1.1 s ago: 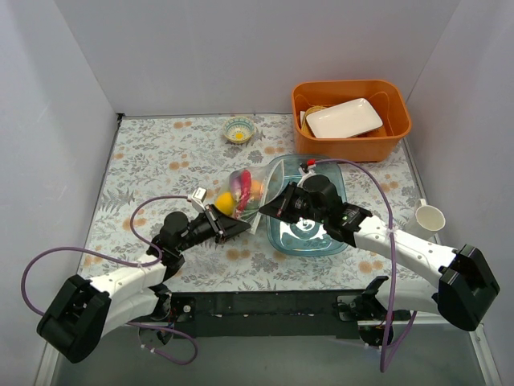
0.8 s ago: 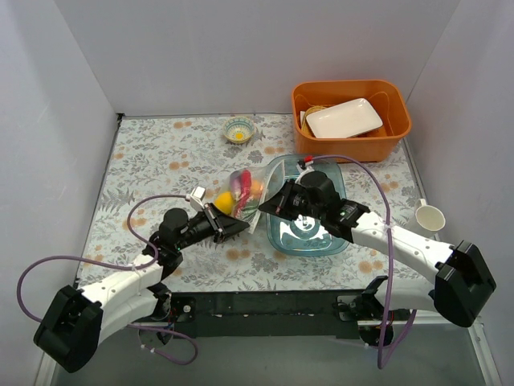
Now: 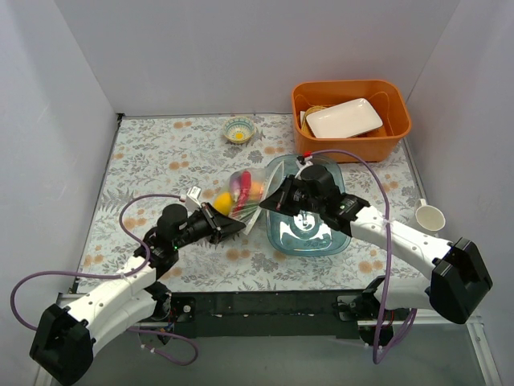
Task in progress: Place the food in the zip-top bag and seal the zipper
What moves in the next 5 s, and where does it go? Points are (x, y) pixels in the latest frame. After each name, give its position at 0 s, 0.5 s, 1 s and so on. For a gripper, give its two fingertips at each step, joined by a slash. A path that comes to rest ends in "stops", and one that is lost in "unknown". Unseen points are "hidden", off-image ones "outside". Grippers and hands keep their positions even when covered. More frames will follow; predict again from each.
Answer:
robot's left gripper: (244, 225)/(245, 224) (242, 225)/(243, 224) (239, 227)/(239, 227) (236, 229)/(237, 228) (236, 230)/(236, 229) (238, 230)/(239, 229) (239, 230)/(239, 229) (238, 230)/(239, 229) stops
robot's right gripper: (263, 203)/(263, 203) (271, 195)/(271, 195) (275, 190)/(275, 190) (281, 187)/(281, 187) (284, 185)/(284, 185) (284, 182)/(287, 185) (283, 183)/(283, 183) (284, 182)/(284, 182) (285, 182)/(285, 182) (287, 180)/(287, 180) (289, 178)/(289, 178)

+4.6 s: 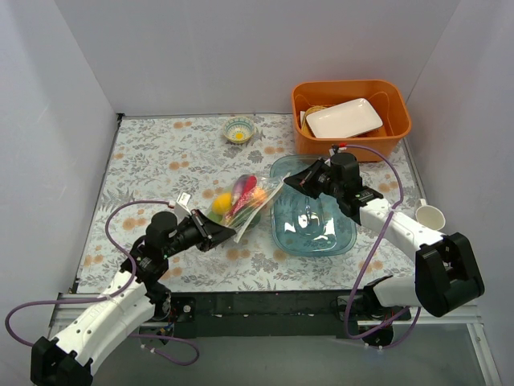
robot's left gripper: (235, 232)/(235, 231) (235, 231)/(235, 231) (234, 231)/(234, 231) (234, 232)/(235, 231) (238, 227)/(239, 226) (238, 225)/(238, 224) (238, 225)/(238, 225) (240, 225)/(240, 224) (243, 227)/(244, 227) (236, 223)/(244, 217) (219, 209)/(238, 198)
robot's right gripper: (287, 180)/(287, 180) (289, 178)/(289, 178) (292, 177)/(292, 177) (291, 174)/(291, 174) (286, 175)/(286, 175) (284, 171)/(287, 174) (295, 155)/(307, 162) (285, 183)/(295, 191) (262, 196)/(271, 201) (274, 196)/(275, 197) (288, 183)/(290, 183)

